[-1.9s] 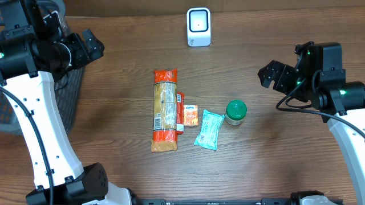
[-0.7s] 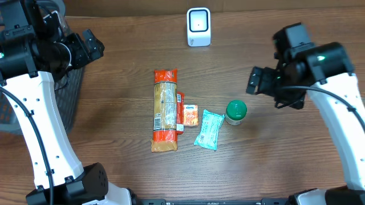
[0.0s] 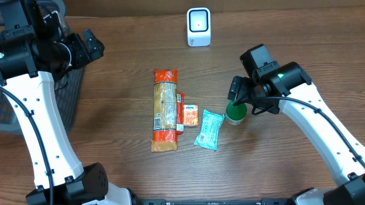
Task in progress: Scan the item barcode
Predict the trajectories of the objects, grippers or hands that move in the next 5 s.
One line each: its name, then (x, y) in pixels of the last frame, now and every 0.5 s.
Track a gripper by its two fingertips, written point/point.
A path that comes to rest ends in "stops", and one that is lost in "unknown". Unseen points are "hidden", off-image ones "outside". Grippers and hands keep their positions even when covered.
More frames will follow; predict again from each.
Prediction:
green-lidded jar: (236, 112) (236, 112) (236, 112) (236, 112) (236, 112) (244, 112) stops
robot's right gripper: (234, 95)/(263, 103) (225, 106)/(253, 108) (225, 106)/(251, 106) (226, 114)/(251, 112) (229, 115)/(250, 113) (238, 111)/(259, 111) (240, 114)/(259, 114) (234, 115)/(261, 113) (236, 116)/(259, 113) (237, 116)/(258, 113) (238, 118)/(257, 116)

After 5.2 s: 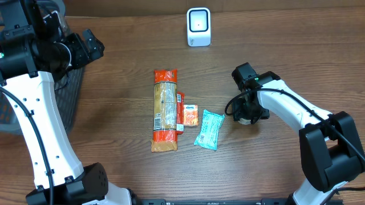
green-lidded jar: (246, 113) (244, 110) (238, 96) (234, 79) hidden hidden (209, 7) (202, 5) (199, 4) (199, 6) (199, 7)
robot's right gripper: (239, 118)/(256, 116) (236, 114)/(254, 112) (229, 94)/(247, 92) (223, 83)/(242, 82) (218, 62)/(237, 62) (205, 35)/(223, 33) (200, 5)/(219, 2) (195, 9)/(211, 7) (193, 2)/(210, 1) (193, 10)/(208, 10) (193, 10)/(208, 10)

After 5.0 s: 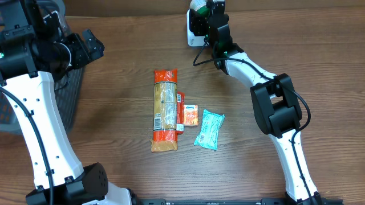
green-lidded jar: (199, 7) (206, 6) hidden (306, 77) (306, 79) (307, 82) stops
teal wipes packet: (209, 130) (209, 130) (209, 130) (209, 130) (209, 130) (209, 130) (209, 130) (209, 130) (216, 125) (228, 118) (228, 118)
robot's right gripper: (193, 10)/(208, 10) (195, 10)/(211, 10) (264, 26)/(284, 30) (294, 73)/(312, 78) (294, 84)/(315, 89) (296, 73)/(325, 80) (273, 74)/(285, 77) (223, 119)/(235, 119) (223, 124)/(234, 124) (237, 117)/(250, 117) (238, 112)/(253, 112)

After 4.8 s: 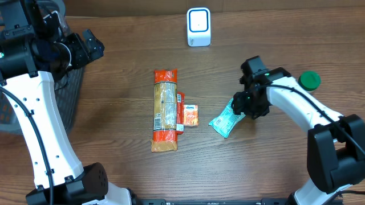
robot's left gripper: (74, 64)/(101, 47) (74, 64)/(101, 47) (74, 64)/(101, 47) (74, 64)/(101, 47) (74, 64)/(101, 47) (74, 64)/(101, 47) (74, 64)/(101, 47) (74, 64)/(101, 47) (74, 64)/(101, 47) (74, 64)/(101, 47) (93, 53)/(105, 45)
robot's right gripper: (236, 112)/(250, 113) (234, 110)/(248, 109) (234, 115)/(246, 114) (233, 116)/(248, 115) (233, 118)/(249, 118) (232, 122)/(249, 122) (238, 122)/(238, 122) (240, 112)/(240, 112) (241, 113)/(241, 113) (241, 115)/(241, 115) (244, 118)/(244, 118)

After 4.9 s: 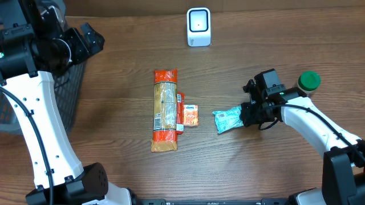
robot's left gripper: (78, 58)/(102, 41) (183, 76)/(183, 76) (218, 104)/(218, 104) (216, 108)/(216, 108) (217, 112)/(217, 112) (215, 116)/(215, 116) (211, 113)/(211, 113) (223, 108)/(224, 108) (222, 109)/(222, 109) (219, 112)/(219, 112) (218, 112)/(218, 112)
robot's right gripper: (243, 118)/(243, 118) (242, 117)/(242, 117) (233, 117)/(246, 117) (232, 117)/(235, 117) (228, 124)/(229, 125) (234, 119)/(235, 119) (238, 122)/(239, 122) (232, 121)/(232, 121) (226, 121)/(226, 121) (226, 123)/(226, 123) (229, 125)/(229, 125)

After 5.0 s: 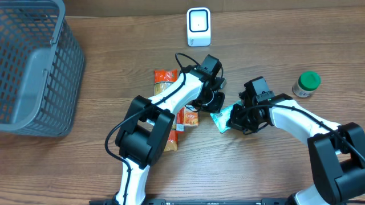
robot's left gripper: (218, 112)/(218, 112) (214, 112)/(214, 112) (209, 108)/(209, 108) (218, 119)/(218, 119) (210, 120)/(210, 120) (211, 108)/(211, 108) (219, 115)/(219, 115) (219, 116)/(219, 116) (220, 120)/(220, 120) stops
robot's right gripper: (229, 125)/(229, 125) (232, 130)/(232, 130) (233, 130)/(233, 130) (233, 130)/(233, 130) (233, 130)/(233, 130) (228, 125)/(236, 127) (245, 106)/(258, 109) (244, 111)/(257, 113) (244, 111)/(257, 113) (242, 114)/(253, 116) (244, 116)/(244, 116)

